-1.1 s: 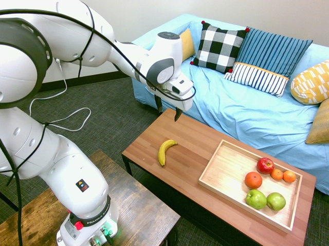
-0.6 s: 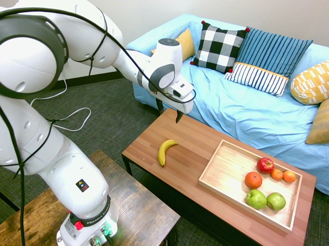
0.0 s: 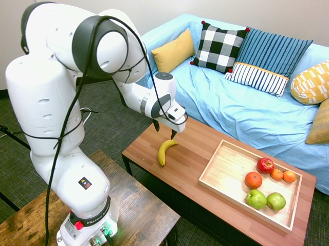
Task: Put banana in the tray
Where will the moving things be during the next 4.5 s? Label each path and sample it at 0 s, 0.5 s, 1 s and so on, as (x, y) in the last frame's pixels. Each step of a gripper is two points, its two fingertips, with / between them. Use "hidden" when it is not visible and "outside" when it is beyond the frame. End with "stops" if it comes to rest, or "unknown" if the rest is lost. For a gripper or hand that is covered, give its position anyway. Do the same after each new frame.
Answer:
yellow banana: (163, 150) (163, 150) (163, 150) (163, 150) (163, 151) (177, 146) (209, 147) (229, 158) (227, 165) (226, 171)
gripper: (172, 136)/(160, 129) (169, 149)/(157, 142) (169, 151)/(158, 144) (170, 152)/(160, 145) (167, 150)/(162, 147) (179, 143)/(175, 141) (212, 143)/(208, 140) (232, 156)/(229, 153) (230, 164)/(227, 161) (229, 168)/(226, 165)

